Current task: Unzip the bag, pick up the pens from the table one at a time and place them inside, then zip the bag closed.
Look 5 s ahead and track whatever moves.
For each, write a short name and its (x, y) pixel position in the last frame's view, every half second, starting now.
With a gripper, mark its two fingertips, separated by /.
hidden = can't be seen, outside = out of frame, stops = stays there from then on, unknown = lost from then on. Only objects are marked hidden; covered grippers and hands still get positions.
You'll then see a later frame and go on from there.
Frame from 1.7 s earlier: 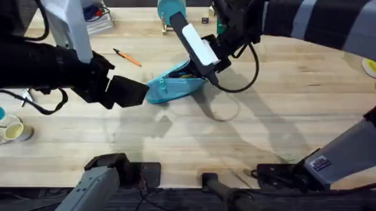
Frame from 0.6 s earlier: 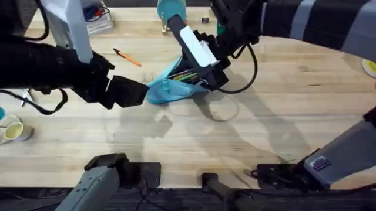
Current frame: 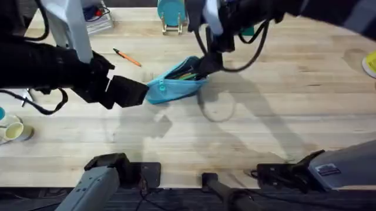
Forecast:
robot's left gripper: (115, 67)/(144, 86) (115, 67)/(144, 86) (115, 67)/(144, 86) (119, 48)/(148, 68) (114, 42)/(142, 35) (115, 43)/(138, 28) (120, 57)/(141, 40) (119, 51)/(141, 36) (119, 56)/(140, 41) (123, 64)/(144, 51) (125, 69)/(145, 57)
robot's right gripper: (191, 64)/(189, 32) (197, 61)/(213, 39) (205, 72)/(224, 52) (203, 67)/(222, 48) (203, 67)/(222, 48) (210, 62)/(230, 44) stops

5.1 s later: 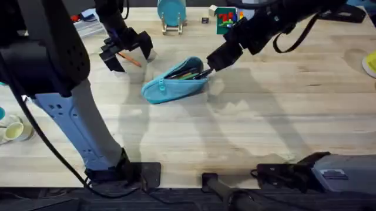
orange pen with black tip: (128, 57) (128, 52) (128, 47) (130, 40) (148, 47) (156, 56) stops
robot's left gripper: (124, 69)/(145, 57) (129, 66)/(138, 61) (134, 63)/(134, 63) (133, 45)/(133, 45) (147, 15)/(147, 15) outside outside outside outside (124, 14)/(151, 2) (130, 22)/(156, 11)
robot's right gripper: (210, 62)/(230, 44) (211, 63)/(230, 45) (211, 64)/(231, 47) (213, 65)/(233, 48) (244, 50)/(268, 33) (252, 48)/(278, 27) stops

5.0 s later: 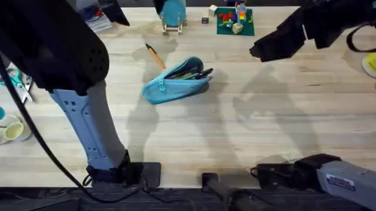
orange pen with black tip: (156, 56) (156, 56) (156, 56) (156, 56) (158, 56) (159, 56) (154, 52) (149, 42) (163, 41) (182, 42) (202, 45)
robot's left gripper: (130, 22)/(156, 11) (142, 46)/(164, 37) (147, 58)/(168, 50) (148, 62)/(169, 53) (159, 58)/(160, 58) (159, 58)/(159, 58) (156, 58)/(156, 58) (150, 45)/(150, 45) (147, 35)/(147, 35) (177, 40)/(177, 40) (201, 46)/(201, 46)
robot's right gripper: (252, 48)/(278, 27) (252, 48)/(278, 27) (252, 48)/(278, 27) (252, 48)/(278, 27) (252, 48)/(278, 27) (252, 48)/(278, 27) (252, 48)/(278, 27) (252, 47)/(278, 26) (252, 47)/(278, 26) (266, 63)/(290, 34) (275, 66)/(301, 32)

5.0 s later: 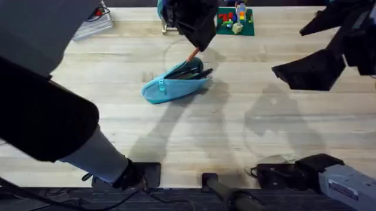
orange pen with black tip: (202, 45) (211, 46) (213, 50) (204, 61) (194, 72) (189, 77) stops
robot's left gripper: (201, 46)/(201, 46) (208, 48)/(208, 48) (208, 53)/(208, 53) (202, 61)/(202, 61) (186, 79)/(186, 79) (180, 78)/(183, 82) (175, 70)/(188, 88) (175, 69)/(189, 87) (159, 51)/(178, 76) (132, 50)/(156, 76) (117, 95)/(141, 123)
robot's right gripper: (275, 66)/(301, 32) (276, 66)/(302, 31) (276, 64)/(302, 30) (276, 64)/(302, 29) (276, 64)/(302, 29) (275, 63)/(302, 28) (275, 63)/(302, 28) (275, 63)/(302, 28) (272, 61)/(298, 27) (265, 59)/(289, 28) (257, 59)/(278, 31)

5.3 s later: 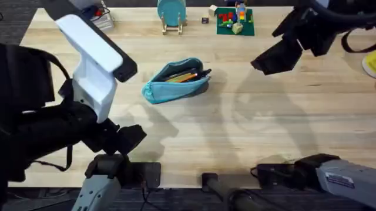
robot's left gripper: (111, 98)/(138, 123) (102, 101)/(133, 121) (103, 98)/(132, 113) (86, 94)/(118, 109) (115, 93)/(138, 114) stops
robot's right gripper: (253, 60)/(272, 34) (245, 59)/(262, 33) (244, 58)/(261, 32) (244, 58)/(261, 32) (244, 58)/(261, 32) (242, 56)/(259, 32) (215, 58)/(238, 57) (200, 66)/(227, 64) (192, 60)/(222, 62) (168, 63)/(199, 68) (157, 80)/(187, 81)

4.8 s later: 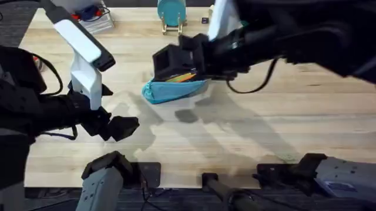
robot's right gripper: (160, 75)/(191, 77) (152, 83)/(182, 85) (144, 85)/(173, 88) (140, 90)/(169, 96) (134, 90)/(161, 97) (141, 89)/(160, 94) (150, 91)/(153, 92) (152, 92)/(152, 92) (151, 77)/(151, 77) (161, 67)/(161, 67) (159, 70)/(160, 70)

